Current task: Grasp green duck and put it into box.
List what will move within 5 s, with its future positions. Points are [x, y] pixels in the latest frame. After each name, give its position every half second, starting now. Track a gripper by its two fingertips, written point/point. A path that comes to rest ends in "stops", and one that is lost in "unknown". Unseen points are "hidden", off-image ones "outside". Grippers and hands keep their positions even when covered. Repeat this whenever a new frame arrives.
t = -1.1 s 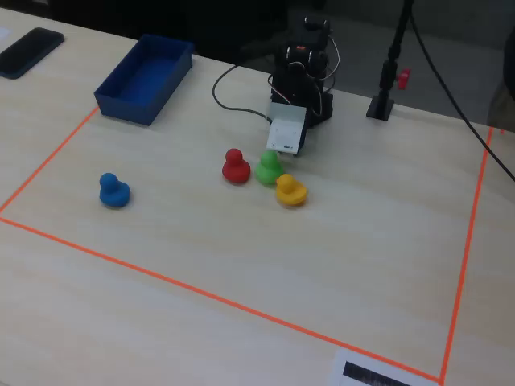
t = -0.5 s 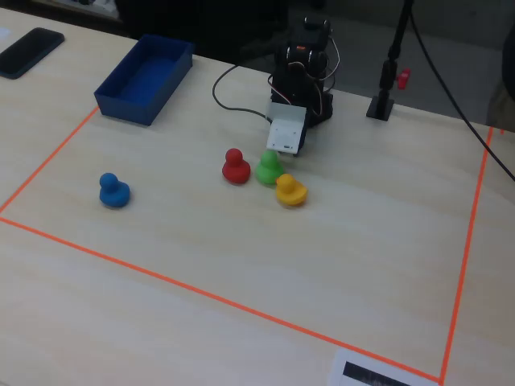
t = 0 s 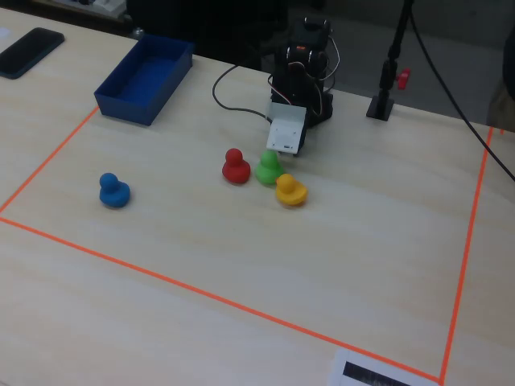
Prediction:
green duck: [270, 168] [270, 168] [270, 168] [270, 168] [270, 168] [270, 168] [270, 168] [264, 169] [259, 169] [217, 147] [149, 84]
gripper: [283, 155]/[291, 156] [283, 155]/[291, 156] [283, 155]/[291, 156] [282, 150]/[282, 150] [277, 128]/[286, 130] [259, 155]/[282, 161] [258, 161]/[280, 167] [254, 164]/[266, 167] [251, 164]/[256, 165] [239, 145]/[243, 147] [116, 76]/[117, 79]

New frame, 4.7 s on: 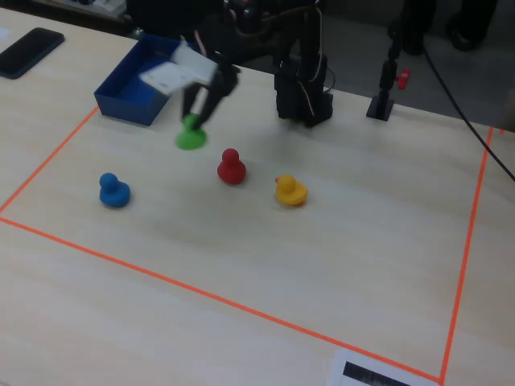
green duck: [191, 134] [121, 51] [130, 70] [136, 83] [138, 88] stops
gripper: [188, 129]/[192, 131] [120, 43]/[120, 45] [141, 61]/[141, 63] [128, 71]/[127, 79] [126, 77]/[126, 85] [277, 136]/[277, 136] [282, 152]/[282, 152] stops

